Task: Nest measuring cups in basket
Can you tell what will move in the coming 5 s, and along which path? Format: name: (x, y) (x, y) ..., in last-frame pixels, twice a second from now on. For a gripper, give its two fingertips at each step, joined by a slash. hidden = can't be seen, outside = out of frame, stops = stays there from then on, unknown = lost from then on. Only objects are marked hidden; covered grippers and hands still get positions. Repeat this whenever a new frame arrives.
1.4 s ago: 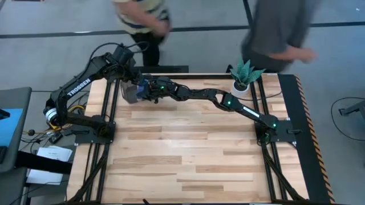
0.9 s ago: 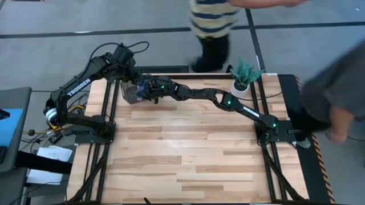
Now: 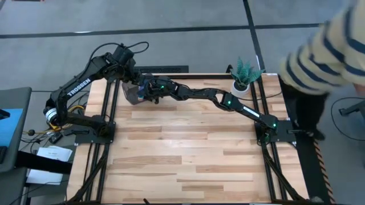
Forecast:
stack of colorful measuring cups: (143, 92) (142, 93) (141, 93) (137, 94) (134, 95) (135, 95) (138, 94) stops
robot's left gripper: (135, 78)/(140, 79) (135, 78)/(140, 79) (135, 78)/(140, 79) (135, 78)/(140, 79) (135, 78)/(140, 79) (134, 76)/(140, 78) (130, 74)/(135, 75) (132, 72)/(137, 74) (131, 80)/(134, 82) (149, 106)/(149, 107) (145, 114)/(145, 114)
robot's right gripper: (136, 93)/(139, 97) (136, 95)/(139, 98) (136, 96)/(138, 101) (135, 100)/(138, 104) (135, 102)/(138, 106) (137, 106)/(139, 109) (137, 107)/(139, 109) (142, 108)/(146, 108) (152, 95)/(154, 92) (177, 90)/(177, 88) (210, 86)/(210, 86)

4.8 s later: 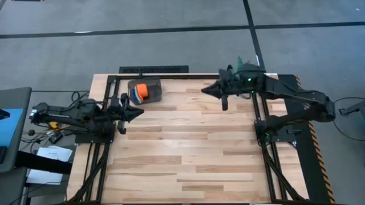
robot's left gripper: (144, 110)/(144, 110) (144, 116)/(144, 116) (144, 120)/(144, 120) (142, 119)/(142, 119) (142, 121)/(142, 121) (144, 124)/(144, 124) stops
robot's right gripper: (201, 90)/(201, 90) (220, 94)/(220, 94) (228, 104)/(228, 104) (235, 109)/(235, 109) (230, 112)/(230, 112) (230, 113)/(230, 113) (228, 116)/(228, 115) stops

